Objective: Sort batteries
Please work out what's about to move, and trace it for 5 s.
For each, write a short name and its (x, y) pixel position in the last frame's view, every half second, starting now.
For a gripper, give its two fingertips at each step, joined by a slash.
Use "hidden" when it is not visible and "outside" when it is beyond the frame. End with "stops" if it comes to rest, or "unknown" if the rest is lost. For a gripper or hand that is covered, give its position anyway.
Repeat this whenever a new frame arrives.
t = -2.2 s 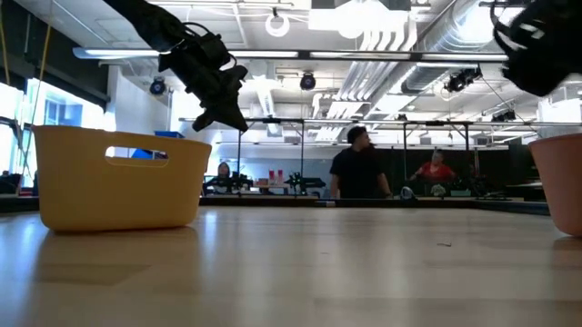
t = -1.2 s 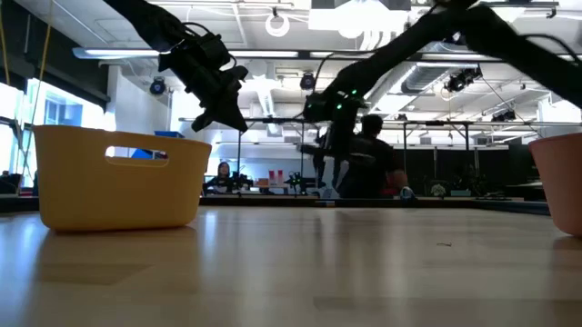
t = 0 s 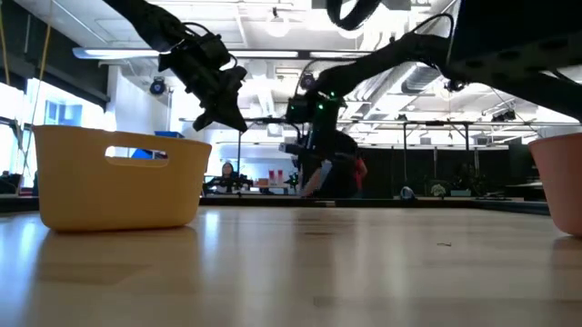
silver and black battery: (316, 203) (325, 203) (350, 203) (371, 204) (374, 204) (374, 204) (374, 204) (374, 204) (434, 205) (448, 205) (446, 205)
robot's right gripper: (302, 186)/(318, 188) (292, 199)/(308, 205) (313, 198)/(329, 201) (368, 192)/(381, 188) (358, 191)/(373, 189) (356, 200)/(371, 199) (344, 205)/(360, 207) (342, 205)/(358, 205) (406, 193)/(416, 183) (430, 184)/(449, 177) (433, 198)/(454, 198)

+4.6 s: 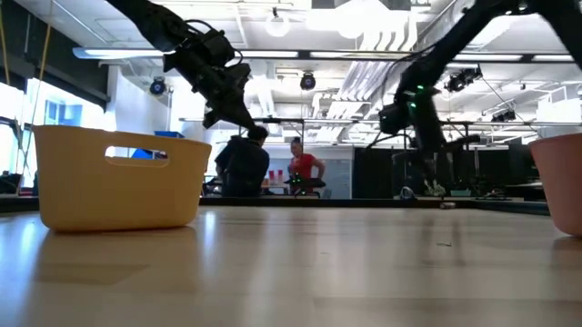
silver and black battery: (447, 205) (446, 205) (440, 206) (435, 206) (418, 206) (397, 205) (400, 205) (400, 205) (402, 205) (426, 156) hidden
robot's right gripper: (434, 188)/(454, 183) (433, 204)/(454, 204) (440, 207)/(453, 207) (442, 205)/(443, 205) (422, 181)/(422, 181) (395, 183)/(397, 183) (387, 194)/(402, 195) (393, 210)/(408, 210) (398, 215)/(400, 215) (395, 152)/(397, 152) outside

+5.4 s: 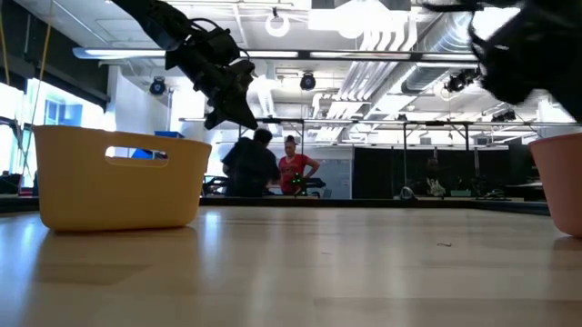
red and silver battery: hidden hidden hidden hidden hidden hidden (562, 215) (538, 213) (514, 212) (505, 211) (499, 211)
robot's left gripper: (256, 128)/(256, 128) (259, 125)/(259, 125) (263, 122)/(263, 122) (262, 123)/(262, 123) (258, 127)/(258, 127) (257, 127)/(257, 127) (254, 130)/(254, 130) (251, 131)/(251, 131) (248, 133)/(248, 133) (246, 134)/(246, 134) (243, 136)/(243, 136)
robot's right gripper: outside (518, 180)/(551, 177) (550, 208)/(576, 198) (564, 224)/outside (546, 192)/(568, 191) outside outside (505, 188)/(505, 188) (469, 191)/(489, 188) (482, 200)/(503, 199) (498, 222)/(519, 223)

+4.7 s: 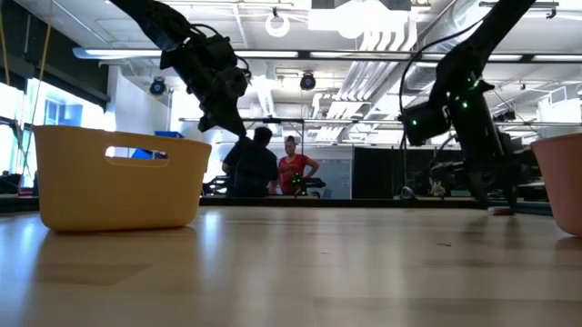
red and silver battery: (501, 211) (498, 211) (446, 166) hidden hidden hidden hidden hidden hidden hidden hidden
robot's left gripper: (244, 136)/(244, 136) (243, 136)/(243, 136) (250, 128)/(250, 128) (264, 110)/(264, 110) (284, 61)/(284, 61) (241, 28)/(241, 28) (179, 49)/(179, 49) (170, 55)/(170, 55) stops
robot's right gripper: (491, 210)/(512, 209) (500, 223)/(515, 223) (450, 177)/(452, 177) (551, 86)/(554, 88) outside outside (456, 9)/(471, 57) (461, 13)/(461, 17) (444, 52)/(444, 52) (452, 97)/(452, 97) outside

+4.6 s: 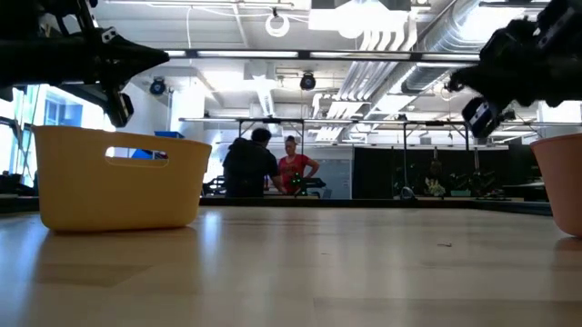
orange plastic basket: (580, 185) (580, 185) (580, 185) (580, 185) (566, 185) (484, 182) (396, 183) (343, 183) stops
robot's right gripper: (453, 83)/(453, 83) outside (552, 148)/(552, 148) (500, 93)/(500, 93) (561, 196)/(561, 196) (421, 193)/(421, 193) (297, 165)/(297, 165) (394, 79)/(394, 79) (427, 85)/(427, 85) (437, 136)/(437, 136) (458, 125)/(458, 125)

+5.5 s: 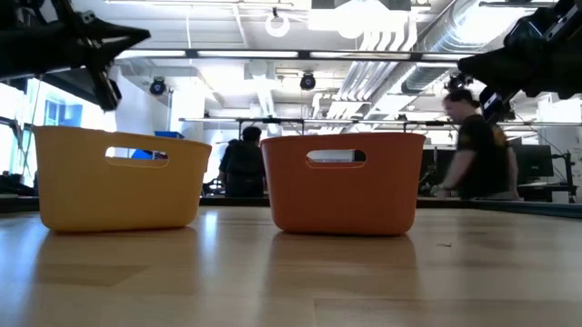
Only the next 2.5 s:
robot's left gripper: (153, 38)/(153, 38) (143, 20)/(143, 20) (144, 58)/(144, 58) stops
robot's right gripper: (459, 67)/(459, 67) (458, 80)/(458, 80) (459, 85)/(459, 85) stops

